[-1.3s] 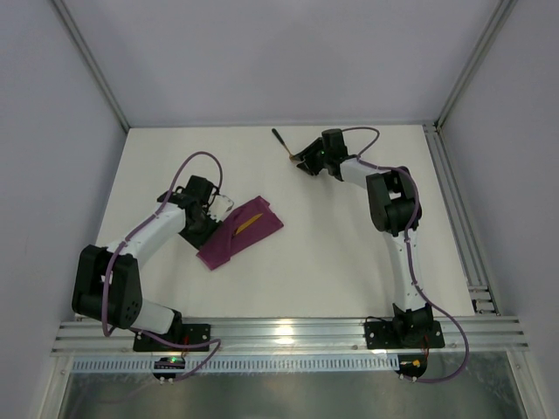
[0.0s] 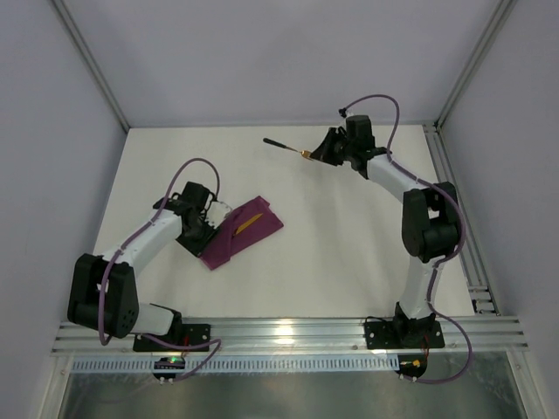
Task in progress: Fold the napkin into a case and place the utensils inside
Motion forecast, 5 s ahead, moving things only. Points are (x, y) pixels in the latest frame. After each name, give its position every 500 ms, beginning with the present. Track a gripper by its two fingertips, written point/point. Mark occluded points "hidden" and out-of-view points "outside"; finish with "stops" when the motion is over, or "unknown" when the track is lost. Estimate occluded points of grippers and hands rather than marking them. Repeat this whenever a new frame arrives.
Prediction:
gold fork with dark handle: (289, 148) (276, 198) (263, 234) (257, 231) (260, 221) (262, 212) (251, 216) (238, 224) (233, 225) (237, 224) (238, 223)
robot's right gripper: (310, 158)/(310, 158) (299, 198)/(299, 198) (288, 222)/(288, 222) (280, 218)/(280, 218) (279, 206)/(279, 206) (291, 199)/(291, 199) (273, 203)/(273, 203) (260, 210)/(260, 210) (251, 211)/(251, 210) (254, 206)/(264, 202) (257, 199)/(263, 198)

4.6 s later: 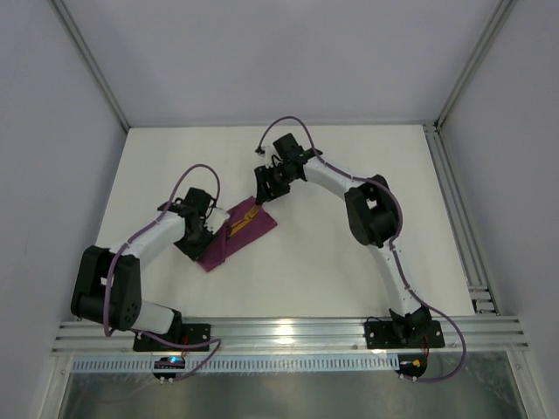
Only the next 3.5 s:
robot's left gripper: (187, 253)/(194, 259) (187, 254)/(194, 260) (186, 256)/(193, 262) (186, 256)/(194, 262) (186, 255)/(193, 261) (185, 255)/(192, 261) (176, 239)/(186, 246) (137, 234)/(157, 240)
robot's right gripper: (256, 204)/(265, 201) (257, 201)/(263, 200) (256, 206)/(262, 205) (255, 210)/(255, 210) (244, 207)/(244, 207) (239, 212)/(247, 210) (250, 179)/(272, 172) (364, 168)/(393, 176)

